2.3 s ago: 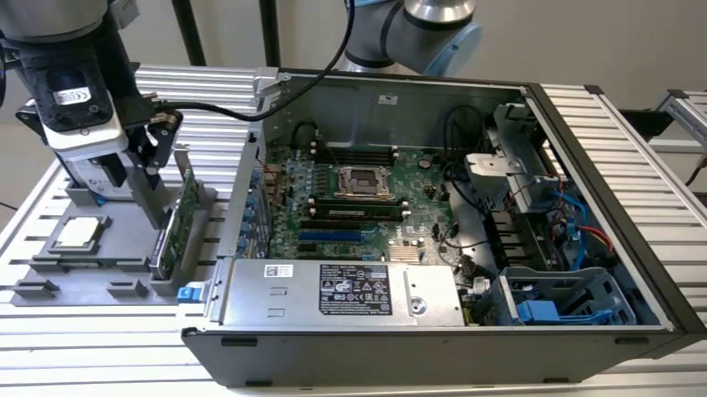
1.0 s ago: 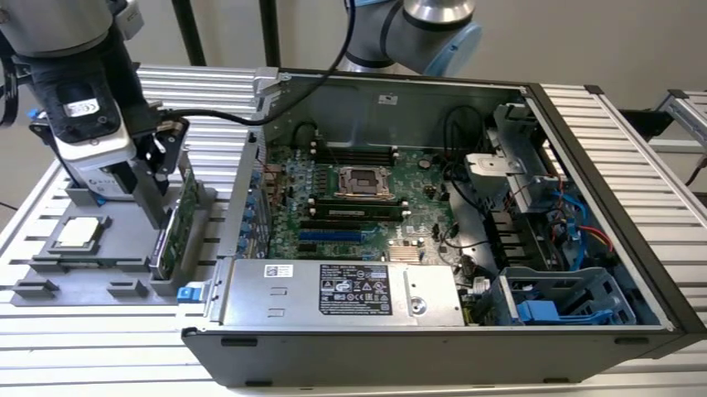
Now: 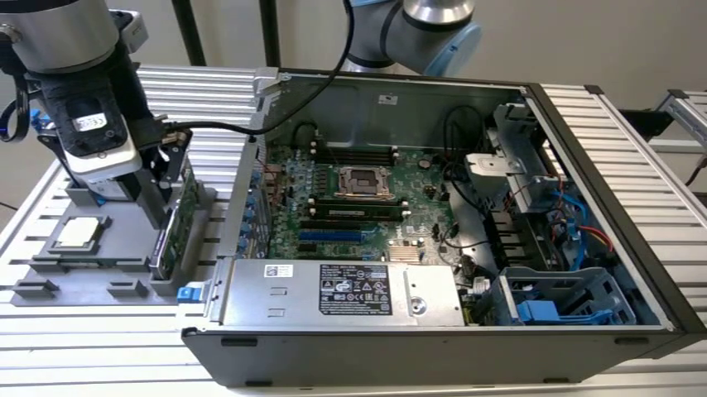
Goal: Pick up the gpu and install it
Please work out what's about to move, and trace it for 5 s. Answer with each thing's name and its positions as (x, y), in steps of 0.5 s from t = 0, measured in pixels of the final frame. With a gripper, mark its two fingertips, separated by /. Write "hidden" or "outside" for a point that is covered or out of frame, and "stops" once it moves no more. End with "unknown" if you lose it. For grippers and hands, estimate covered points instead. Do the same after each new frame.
gripper: (189, 193)/(112, 189) (189, 195)/(113, 190) (191, 198)/(116, 194) (193, 201)/(118, 197) (194, 204)/(120, 199) stops

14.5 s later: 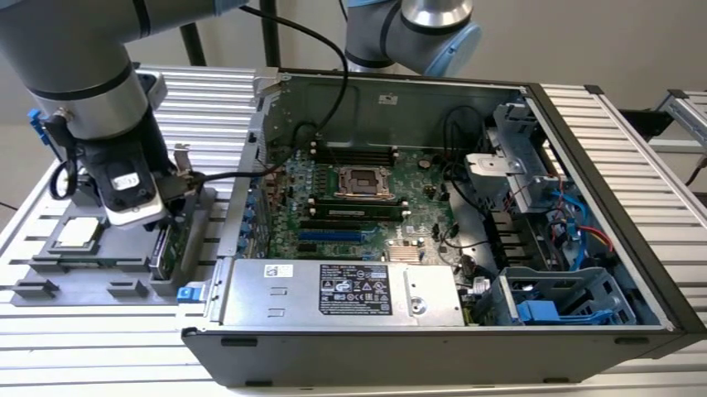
gripper: (201, 225)/(132, 221) (201, 226)/(133, 222) (202, 228)/(134, 224) (202, 229)/(134, 225) (202, 229)/(134, 225) (171, 233)/(171, 233) stops

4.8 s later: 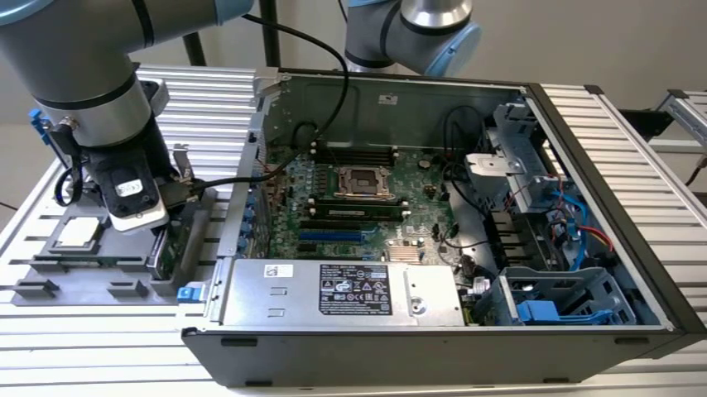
green graphics card: (173, 227) (172, 225) (171, 224) (170, 222) (167, 218) (165, 215) (163, 211) (160, 207) (158, 202) (156, 198) (153, 193)
gripper: (172, 233)/(172, 233) (172, 233)/(172, 233) (169, 229)/(169, 229) (167, 224)/(167, 224) (165, 220)/(165, 220) (162, 215)/(162, 215) (160, 210)/(160, 210) (157, 205)/(157, 205) (154, 200)/(154, 200) (151, 194)/(151, 194) (148, 188)/(148, 188)

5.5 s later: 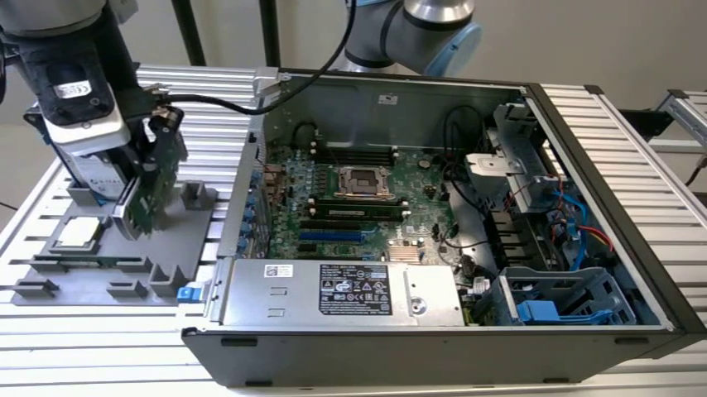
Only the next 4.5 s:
green graphics card: (150, 189) (147, 182) (146, 178) (145, 176) (144, 174) (143, 172) (141, 169) (140, 166) (137, 161) (135, 156)
gripper: (145, 182)/(145, 182) (142, 176)/(142, 176) (139, 171)/(139, 171) (139, 170)/(139, 170) (138, 169)/(138, 169) (138, 169)/(138, 169) (137, 167)/(137, 167) (134, 162)/(134, 162) (131, 156)/(131, 156) (128, 149)/(128, 149)

